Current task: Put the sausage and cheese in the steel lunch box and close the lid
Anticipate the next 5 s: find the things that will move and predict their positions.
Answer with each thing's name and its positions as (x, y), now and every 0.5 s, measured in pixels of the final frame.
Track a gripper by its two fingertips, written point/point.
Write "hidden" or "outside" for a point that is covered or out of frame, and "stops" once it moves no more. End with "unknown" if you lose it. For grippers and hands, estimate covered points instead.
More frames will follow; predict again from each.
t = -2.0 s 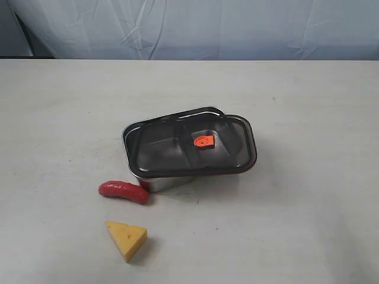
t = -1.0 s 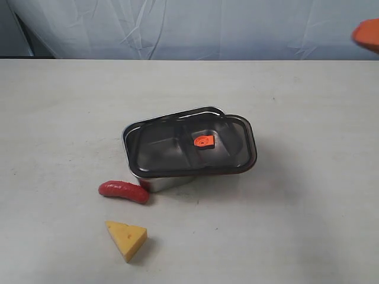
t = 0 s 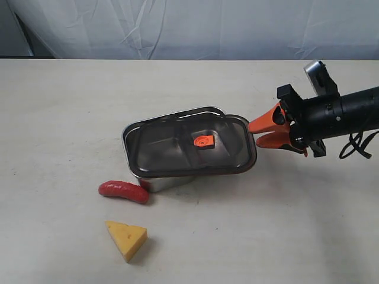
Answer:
dark translucent lid with orange valve: (192, 146) (192, 146) (190, 146) (193, 120) (243, 54) (343, 101) (319, 159) (288, 200) (278, 231) stops
robot's right gripper: (247, 127)/(259, 142) (245, 150)/(256, 165) (235, 153)/(245, 166) (236, 142)/(239, 148) (304, 44)/(312, 45) outside (344, 163)/(348, 153) (296, 245)/(299, 233) (263, 249)/(272, 228) (229, 180)/(229, 180) (224, 176)/(225, 176)

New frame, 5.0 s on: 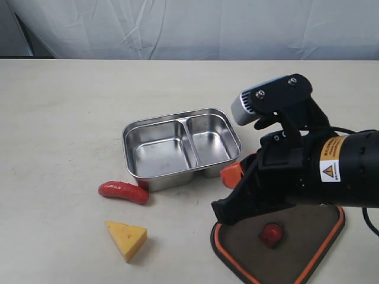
red sausage: (124, 191) (124, 191) (124, 191) (124, 191) (125, 196) (127, 201) (128, 171) (134, 129) (154, 126) (154, 147) (157, 143)
robot's left gripper: outside outside outside (79, 150)/(86, 165) (116, 176)/(122, 204) (119, 200)/(121, 218) (116, 189)/(117, 208) (127, 120)/(133, 139) (145, 118)/(152, 134) (146, 123)/(155, 149) (123, 197)/(109, 232)
robot's right gripper: (224, 176)/(225, 176) (221, 169)/(221, 169) (232, 180)/(232, 180) (260, 164)/(260, 164) (280, 172)/(280, 172) (288, 168)/(289, 168) (289, 169)/(290, 169) (290, 172)/(290, 171) (287, 181)/(287, 181) (291, 192)/(291, 192) (306, 189)/(306, 189)

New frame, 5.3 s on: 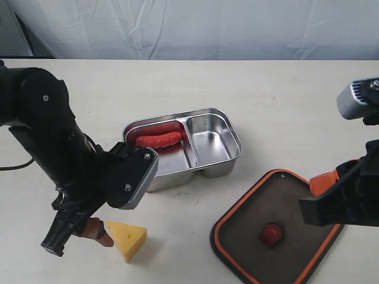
yellow cheese wedge: (127, 239) (128, 239) (169, 173) (211, 107) (218, 131) (216, 146) stops
robot's left gripper: (129, 211)/(107, 247) (133, 221)/(115, 255) (149, 213)/(138, 239) (202, 103)/(209, 123) (210, 108)/(219, 125) (209, 107)/(218, 125) (212, 93)/(213, 93) (184, 110)/(184, 110) (171, 103)/(171, 104) (163, 121)/(163, 121) (160, 121)/(160, 121)
robot's right gripper: (314, 187)/(314, 186) (319, 185)/(320, 185) (321, 183)/(321, 183) (332, 181)/(332, 181) (365, 184)/(366, 184) (378, 191)/(378, 191) outside (308, 194)/(309, 194) (296, 120)/(313, 118) (330, 167)/(348, 168) (319, 208)/(349, 209)

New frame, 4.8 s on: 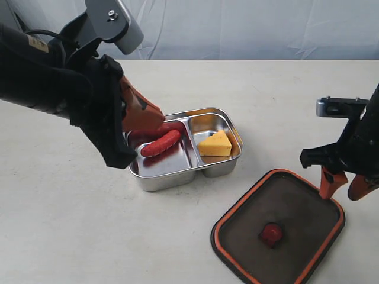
dark translucent lid with orange valve: (278, 231) (278, 231) (282, 236) (282, 221) (269, 191) (257, 179) (250, 181) (244, 172) (226, 142) (191, 95) (166, 63)
robot's left gripper: (160, 121)/(161, 121) (160, 121)/(160, 122) (162, 124)/(163, 125) (159, 132)/(172, 143) (162, 133)/(172, 132) (189, 141)/(197, 137) (203, 145)/(214, 144) (218, 164)/(224, 164) (221, 139)/(226, 140) (170, 80)/(175, 85) (151, 53)/(156, 61)
robot's right gripper: (321, 197)/(351, 198) (327, 212)/(357, 212) (337, 222)/(345, 222) (338, 212)/(347, 212) (330, 156)/(340, 155) (310, 150)/(318, 150) (302, 148)/(310, 148) (300, 145)/(308, 144) (297, 135)/(324, 133) (346, 101)/(377, 98) (350, 99)/outside

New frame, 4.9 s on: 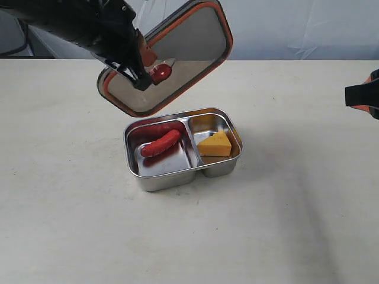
dark translucent lid with orange valve: (165, 59) (170, 79) (177, 114) (182, 139) (183, 143) (183, 144) (180, 138) stops
robot's left gripper: (150, 54)/(156, 62) (160, 68)/(163, 78) (176, 103)/(177, 113) (180, 141)/(181, 150) (178, 159)/(181, 178) (171, 160)/(176, 192) (166, 145)/(171, 176) (163, 144)/(168, 174) (165, 141)/(172, 172) (170, 139)/(177, 170) (171, 136)/(184, 167)
robot's right gripper: (350, 99)/outside (350, 100)/outside (354, 96)/outside (357, 95)/outside (354, 96)/outside (353, 98)/outside stops

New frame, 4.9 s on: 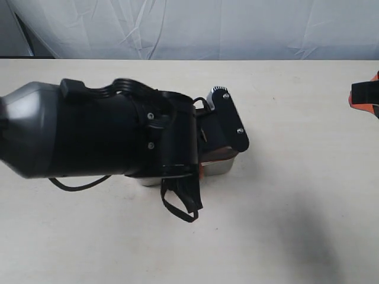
robot's left gripper: (173, 138)/(184, 169) (166, 141)/(166, 141) (155, 143)/(155, 143) (158, 148)/(159, 148) (144, 144)/(144, 144) (150, 139)/(150, 139) (150, 137)/(151, 138) (151, 137)/(151, 137) (150, 138)/(150, 138) (145, 127)/(145, 127) (120, 118)/(120, 118)
robot's right gripper: (351, 99)/outside (351, 99)/outside (353, 100)/(360, 100) (350, 103)/(351, 103) (350, 103)/(350, 103) (302, 123)/(303, 123) (254, 142)/(254, 142) (247, 146)/(247, 146) (236, 152)/(236, 152) (238, 144)/(238, 144) (215, 140)/(215, 140)

